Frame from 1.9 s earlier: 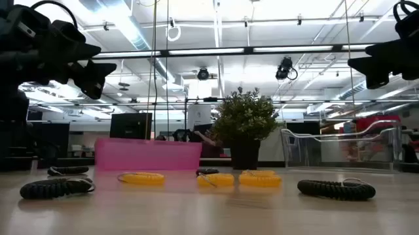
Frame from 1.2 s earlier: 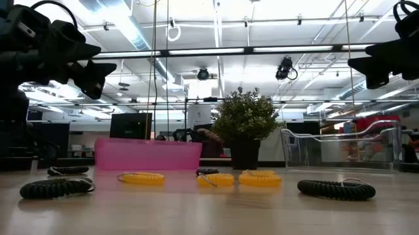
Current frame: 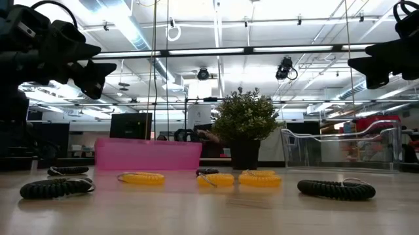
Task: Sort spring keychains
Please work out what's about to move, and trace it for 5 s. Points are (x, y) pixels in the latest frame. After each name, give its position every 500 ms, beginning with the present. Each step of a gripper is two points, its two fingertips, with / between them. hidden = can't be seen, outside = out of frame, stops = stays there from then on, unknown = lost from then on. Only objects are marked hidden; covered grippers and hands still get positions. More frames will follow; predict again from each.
right gripper: (365, 50)/(348, 63) (365, 50)/(348, 63) (365, 50)/(348, 63) (365, 50)/(348, 63) (365, 50)/(348, 63) (365, 50)/(348, 63) (366, 30)/(351, 43) (367, 0)/(355, 14) outside outside outside

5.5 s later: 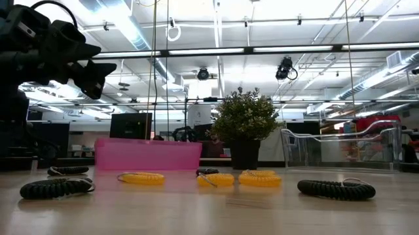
right gripper: outside outside (297, 19)/(296, 20) (261, 61)/(258, 61) (249, 99)/(243, 97) (240, 121)/(233, 118) (236, 119)/(231, 117) (237, 123)/(233, 121) (247, 137)/(242, 133) (251, 153)/(245, 149) (252, 171)/(245, 168)

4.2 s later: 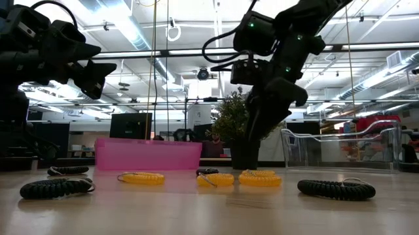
yellow spring keychain: (258, 174) (254, 174) (253, 168) (262, 136) (270, 104) (283, 84) (302, 82) (320, 80) (321, 82) (336, 163) (338, 167)
right gripper: (251, 142)/(245, 138) (252, 160)/(245, 157) (255, 168)/(247, 165) (264, 135)/(259, 132) (274, 101)/(270, 98) (287, 81)/(284, 78) (306, 79)/(303, 77) (325, 77)/(321, 76) (325, 79)/(318, 78) (323, 81)/(314, 78) (317, 83)/(309, 81)

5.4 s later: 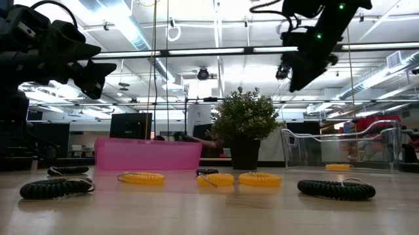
yellow spring keychain: (260, 180) (260, 180) (260, 180) (260, 180) (260, 180) (260, 180) (261, 180) (262, 180) (262, 171) (268, 125) (273, 79)
right gripper: (297, 90)/(291, 91) (286, 77)/(280, 77) (274, 64)/(270, 62) (262, 63)/(259, 61) (258, 114)/(253, 112) (271, 166)/(259, 166) (271, 175)/(260, 171) (270, 183)/(261, 177) (270, 176)/(263, 169) (274, 127)/(268, 121) (279, 77)/(274, 73)

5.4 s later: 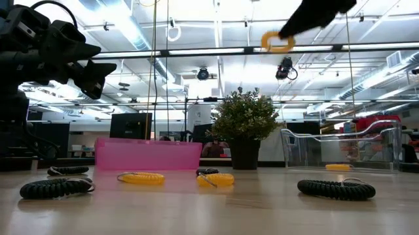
yellow spring keychain: (278, 42) (297, 27) (301, 25) (300, 36) (298, 46) (295, 54) (299, 61) (303, 69) (348, 159) (357, 159) (354, 160)
right gripper: (282, 38)/(278, 35) (297, 27)/(294, 24) (300, 27)/(297, 24) (302, 39)/(298, 36) (301, 47)/(297, 45) (298, 54)/(294, 53) (301, 61)/(297, 60) (304, 68)/(299, 67) (304, 72)/(295, 73) (303, 72)/(295, 73) (295, 76)/(287, 77)

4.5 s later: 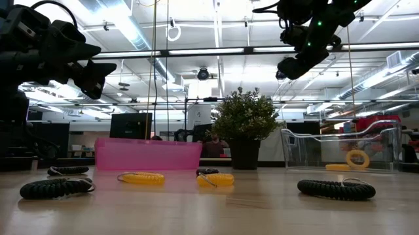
yellow spring keychain: (215, 180) (215, 180) (215, 180) (215, 180) (215, 180) (215, 180) (213, 180) (210, 180) (219, 178) (238, 178) (264, 100)
right gripper: (303, 72)/(295, 73) (295, 76)/(287, 77) (280, 73)/(274, 70) (252, 55)/(249, 53) (239, 77)/(235, 74) (225, 99)/(221, 96) (221, 140)/(216, 134) (219, 186)/(212, 177) (220, 184)/(215, 178) (239, 182)/(235, 177) (264, 102)/(260, 98)

